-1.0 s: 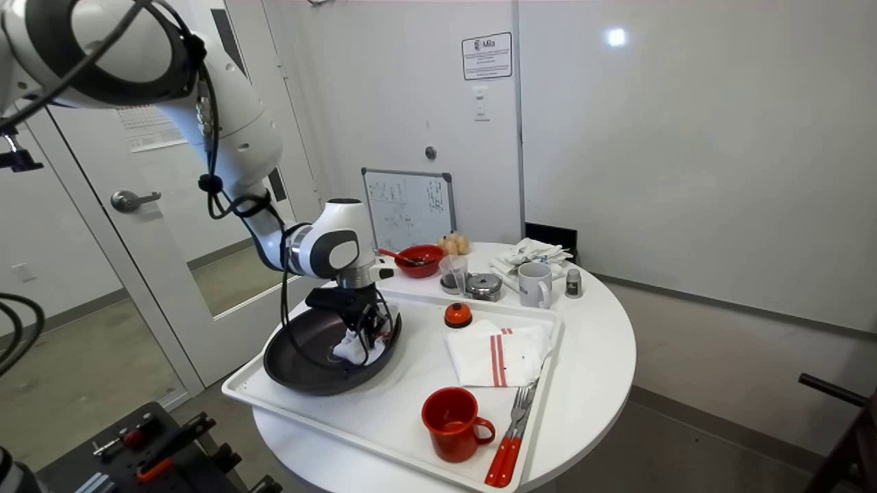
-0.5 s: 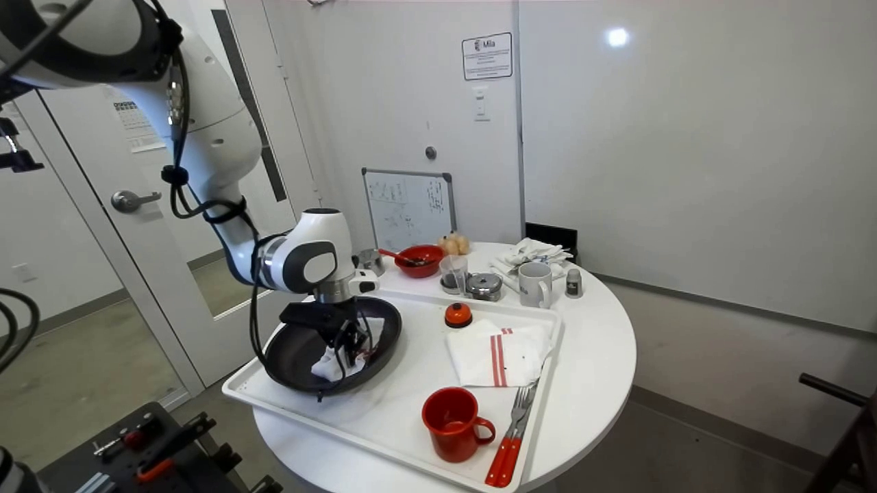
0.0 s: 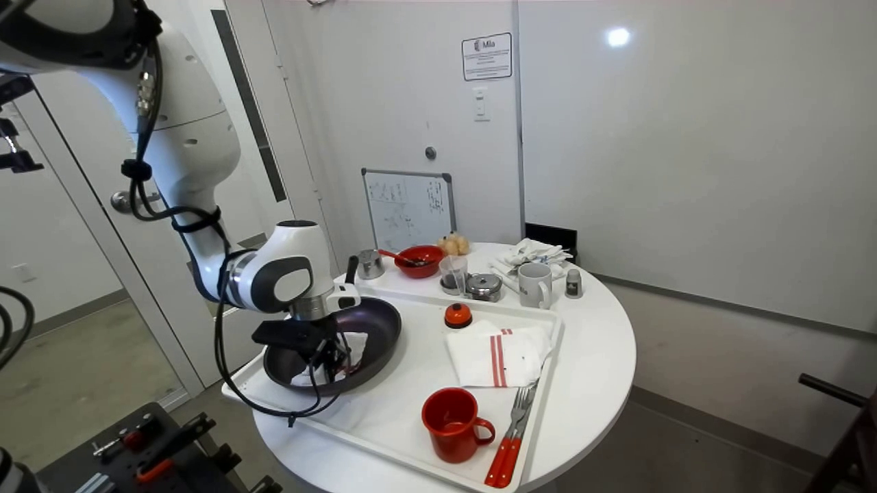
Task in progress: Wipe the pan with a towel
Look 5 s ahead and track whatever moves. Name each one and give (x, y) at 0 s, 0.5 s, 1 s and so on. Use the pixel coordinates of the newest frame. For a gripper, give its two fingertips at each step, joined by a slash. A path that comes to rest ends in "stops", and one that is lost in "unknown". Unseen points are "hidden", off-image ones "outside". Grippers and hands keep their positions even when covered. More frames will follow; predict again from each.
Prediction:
white towel with red stripes: (332, 360) (332, 360) (344, 351) (344, 336) (349, 318) (369, 323) (392, 331) (414, 340) (420, 355) (421, 378) (422, 388)
gripper: (332, 382)/(327, 381) (332, 382)/(327, 381) (345, 363)/(340, 362) (351, 337)/(346, 336) (353, 316)/(348, 316) (372, 312)/(368, 312) (397, 337)/(393, 336) (411, 350)/(406, 348) (415, 364)/(411, 362) (417, 395)/(413, 392) (418, 405)/(410, 398)

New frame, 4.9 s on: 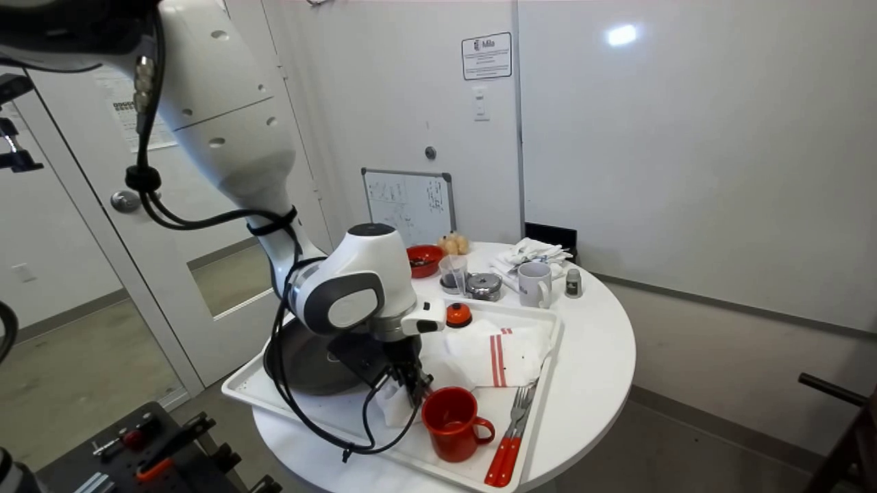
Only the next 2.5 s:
gripper: (417, 405)/(413, 401) (418, 400)/(398, 387) (410, 378)/(380, 362) (404, 373)/(374, 357) (386, 362)/(353, 349) (358, 354)/(323, 344)

